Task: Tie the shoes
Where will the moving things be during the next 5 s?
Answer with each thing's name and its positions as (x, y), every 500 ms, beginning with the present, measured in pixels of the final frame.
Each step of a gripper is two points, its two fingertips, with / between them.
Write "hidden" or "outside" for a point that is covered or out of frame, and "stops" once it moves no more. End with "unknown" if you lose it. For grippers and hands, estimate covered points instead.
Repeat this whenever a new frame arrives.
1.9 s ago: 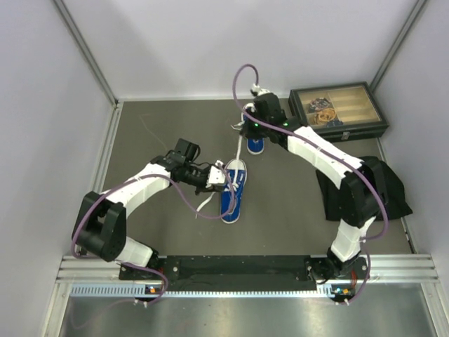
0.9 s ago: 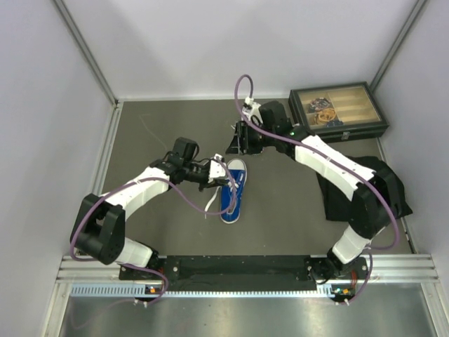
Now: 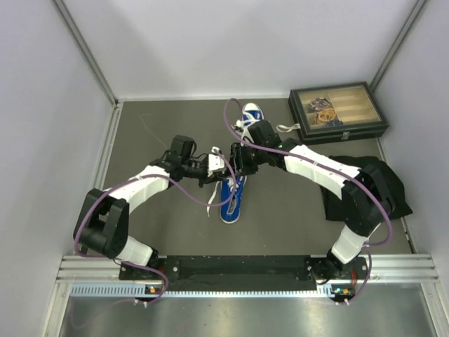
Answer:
robot's left gripper: (226, 179)/(226, 179) (226, 178)/(226, 178) (226, 179)/(226, 179) (205, 160)/(206, 170) (207, 174)/(205, 183) (208, 182)/(208, 182) (214, 187)/(214, 187) (225, 196)/(225, 196) (232, 185)/(232, 185) stops

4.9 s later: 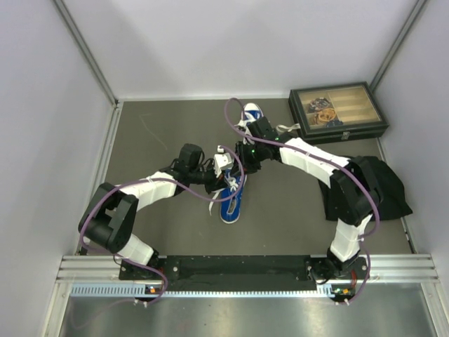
robot's left gripper: (230, 186)/(230, 186) (230, 186)/(230, 186) (230, 186)/(230, 186) (228, 184)/(228, 184) (229, 181)/(229, 181) (229, 181)/(229, 181) (232, 181)/(232, 181) stops
robot's right gripper: (232, 174)/(236, 175) (232, 177)/(237, 177) (232, 180)/(235, 180) (232, 178)/(232, 178) (232, 177)/(232, 177) (231, 176)/(231, 176) (231, 177)/(232, 177) (237, 172)/(241, 173) (239, 175)/(241, 176) (242, 183)/(244, 183) (238, 177)/(240, 178)

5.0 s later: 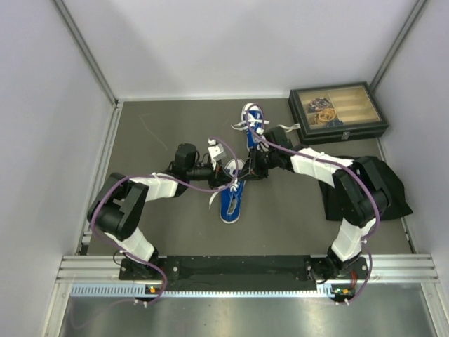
robot's left gripper: (235, 180)/(235, 180) (237, 182)/(237, 182) (236, 182)/(236, 182) (235, 180)/(235, 180) (235, 179)/(235, 179) (235, 178)/(235, 178) (236, 179)/(236, 179) (236, 179)/(236, 179) (236, 180)/(236, 180) (220, 174)/(223, 179) (226, 167)/(230, 176)

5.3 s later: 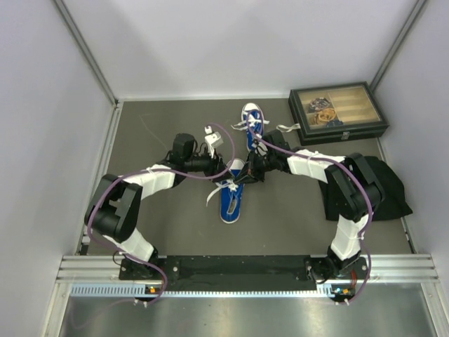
robot's left gripper: (230, 170)/(234, 176) (228, 167)/(233, 173) (231, 170)/(231, 170) (227, 168)/(227, 168) (225, 170)/(225, 170) (224, 172)/(224, 172) (205, 151)/(214, 164) (214, 177)/(213, 187) (223, 181)/(222, 187) (226, 180)/(225, 184) (227, 186)/(227, 187)
robot's right gripper: (234, 182)/(234, 182) (234, 182)/(234, 182) (235, 183)/(235, 183) (242, 185)/(242, 185) (252, 193)/(252, 193) (256, 196)/(256, 196) (248, 185)/(255, 189) (244, 182)/(260, 186) (250, 177)/(266, 183) stops

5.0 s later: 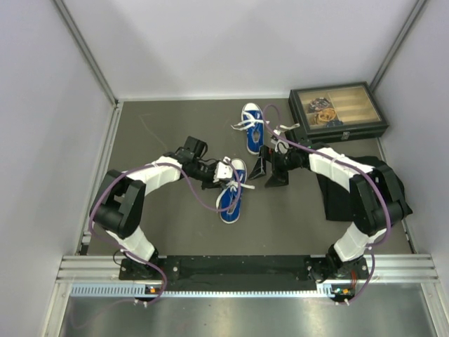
robot's left gripper: (227, 185)/(227, 187) (219, 184)/(219, 184) (209, 187)/(209, 187) (206, 188)/(206, 188) (205, 188)/(205, 188) (205, 182)/(206, 188) (216, 165)/(216, 177) (229, 173)/(227, 185) (227, 182)/(227, 182) (221, 179)/(221, 179) (222, 180)/(222, 180)
robot's right gripper: (249, 179)/(265, 185) (249, 179)/(264, 185) (248, 179)/(258, 185) (241, 184)/(248, 189) (237, 180)/(242, 184) (239, 183)/(239, 183) (240, 185)/(240, 185) (241, 185)/(241, 185) (242, 186)/(242, 186) (251, 187)/(251, 187) (256, 187)/(256, 187)

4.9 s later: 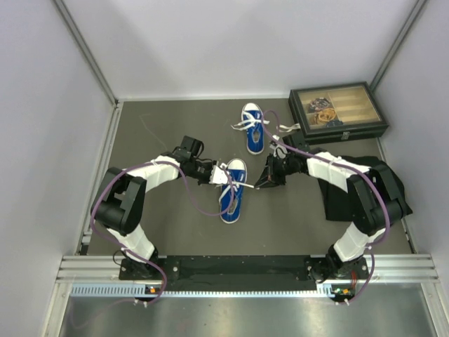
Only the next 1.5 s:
robot's left gripper: (222, 180)/(222, 180) (217, 159)/(218, 181) (181, 150)/(200, 160) unknown
robot's right gripper: (256, 187)/(256, 187) (248, 169)/(264, 175) (269, 172)/(288, 171) unknown

